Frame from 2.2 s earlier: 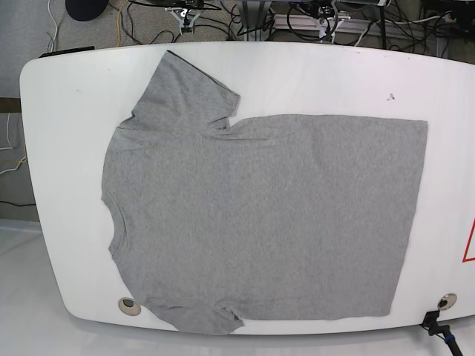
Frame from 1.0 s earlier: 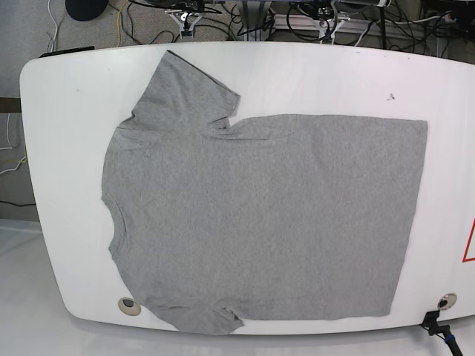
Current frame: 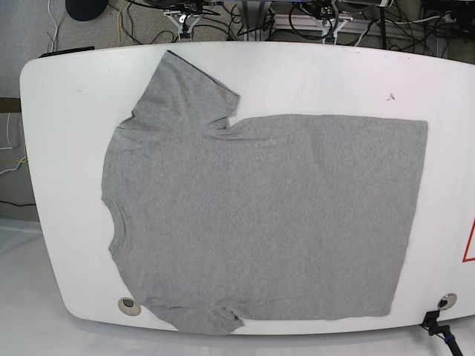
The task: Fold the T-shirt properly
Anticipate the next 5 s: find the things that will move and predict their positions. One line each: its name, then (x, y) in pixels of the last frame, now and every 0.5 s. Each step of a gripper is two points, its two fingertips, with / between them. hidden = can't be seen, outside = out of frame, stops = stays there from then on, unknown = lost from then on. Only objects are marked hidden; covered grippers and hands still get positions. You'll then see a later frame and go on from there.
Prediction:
robot's left gripper: (320, 17)/(319, 17) (322, 14)/(321, 14) (322, 17)/(322, 17) (322, 19)/(322, 19) (322, 18)/(322, 18) (322, 17)/(322, 17) (323, 20)/(323, 20) (323, 19)/(322, 19) (327, 17)/(327, 17) (344, 15)/(343, 15) (350, 8)/(349, 8)
robot's right gripper: (188, 11)/(188, 11) (188, 10)/(187, 10) (188, 11)/(187, 11) (189, 14)/(189, 14) (189, 15)/(189, 15) (189, 15)/(188, 15) (189, 20)/(188, 20) (188, 19)/(188, 19) (179, 19)/(178, 19) outside outside

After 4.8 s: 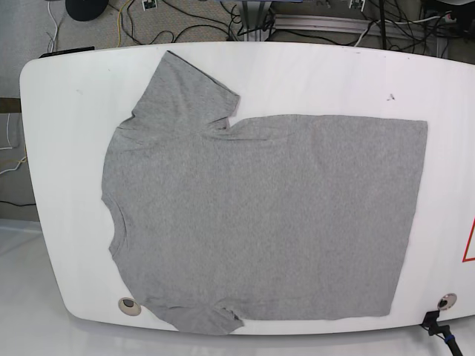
robot's left gripper: (346, 3)/(345, 3) (358, 33)/(357, 33) (368, 77)/(366, 76) (366, 85)/(358, 81) (386, 89)/(375, 84) (410, 115)/(399, 112) (416, 130)/(405, 132) (416, 130)/(405, 132) (416, 129)/(404, 131) (421, 118)/(410, 121) (419, 120)/(408, 123)
robot's right gripper: outside (128, 12)/(127, 12) (101, 77)/(101, 77) (120, 99)/(115, 98) (133, 97)/(123, 94) (135, 99)/(128, 95) (135, 100)/(129, 97) (139, 102)/(133, 99) (159, 107)/(154, 104) stops

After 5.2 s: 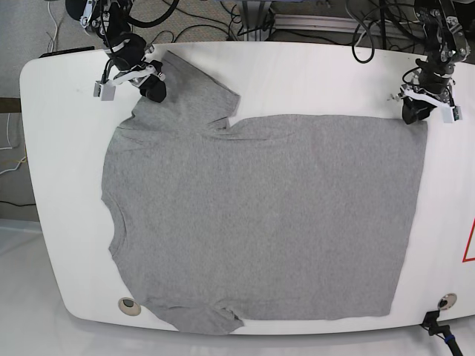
robot's left gripper: (419, 120)/(409, 124) (424, 121)/(413, 125) (428, 120)/(418, 125) (425, 121)/(415, 125) (425, 122)/(415, 126) (424, 121)/(415, 126) (424, 121)/(414, 125) (432, 119)/(419, 124) (434, 118)/(424, 122) (407, 115)/(406, 115) (408, 111)/(407, 111)
robot's right gripper: (157, 103)/(152, 100) (156, 103)/(151, 99) (158, 93)/(154, 89) (160, 90)/(155, 87) (159, 90)/(154, 86) (160, 90)/(156, 87) (162, 90)/(157, 86) (162, 90)/(157, 86) (162, 89)/(157, 85) (164, 82)/(162, 82) (159, 86)/(157, 85)

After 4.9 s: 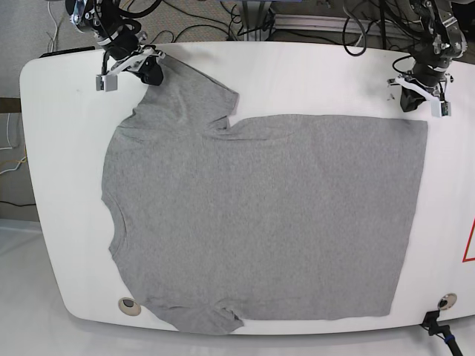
robot's left gripper: (406, 113)/(405, 113) (423, 123)/(412, 123) (430, 119)/(403, 120) (456, 119)/(430, 124) (455, 124)/(430, 129) (455, 126)/(430, 132) (455, 127)/(430, 132) (455, 127)/(430, 132) (455, 127)/(430, 132) (449, 126)/(426, 134) (434, 125)/(411, 133)
robot's right gripper: (156, 86)/(154, 86) (157, 97)/(147, 96) (161, 100)/(142, 98) (155, 99)/(136, 96) (148, 83)/(130, 78) (162, 76)/(145, 70) (170, 93)/(153, 87) (177, 103)/(161, 97) (175, 106)/(164, 102) (170, 103)/(169, 103) (170, 101)/(169, 100)

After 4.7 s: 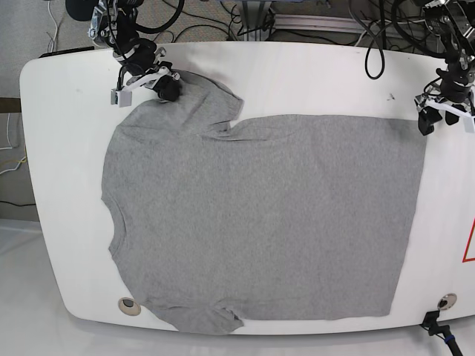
grey T-shirt: (253, 207) (253, 207) (253, 207) (253, 207) (255, 205) (257, 203) (257, 193) (256, 177) (255, 186) (255, 201) (256, 212)
robot's left gripper: (448, 127)/(426, 136) (428, 128)/(406, 135) (419, 138)/(398, 146) (404, 144)/(399, 146) (405, 146)/(405, 146) (415, 143)/(415, 143) (413, 120)/(412, 120) (410, 98)/(410, 98) (413, 140)/(413, 140) (401, 171)/(401, 171) (402, 196)/(402, 196)
robot's right gripper: (170, 102)/(169, 102) (170, 100)/(169, 100) (170, 100)/(170, 100) (170, 100)/(170, 100) (170, 100)/(170, 100) (166, 97)/(166, 97) (160, 80)/(160, 80) (150, 57)/(149, 57) (142, 113)/(142, 113) (136, 156)/(136, 156) (135, 185)/(135, 185)

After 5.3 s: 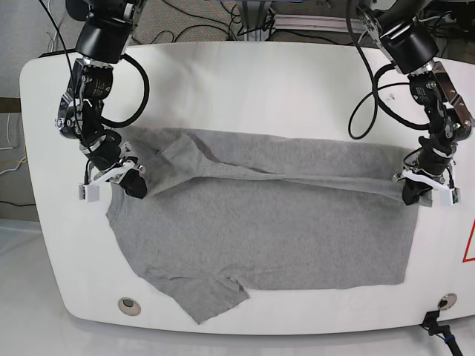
grey T-shirt: (256, 215) (257, 219) (257, 219) (257, 219) (257, 219) (257, 219) (257, 219) (257, 219) (257, 219) (257, 219) (260, 202)
robot's left gripper: (408, 206)/(408, 206) (417, 218)/(417, 218) (436, 217)/(414, 223) (449, 184)/(421, 182) (442, 171)/(414, 171) (454, 164)/(428, 167) (450, 173)/(426, 179) (443, 166)/(421, 173) (435, 172)/(413, 179) (423, 173)/(422, 173) (425, 147)/(424, 147)
robot's right gripper: (138, 199)/(138, 199) (136, 208)/(136, 208) (139, 207)/(112, 204) (122, 163)/(93, 166) (125, 140)/(98, 141) (118, 147)/(114, 147) (118, 146)/(116, 146) (118, 146)/(116, 146) (118, 146)/(116, 146) (118, 146)/(116, 146) (118, 130)/(116, 130)

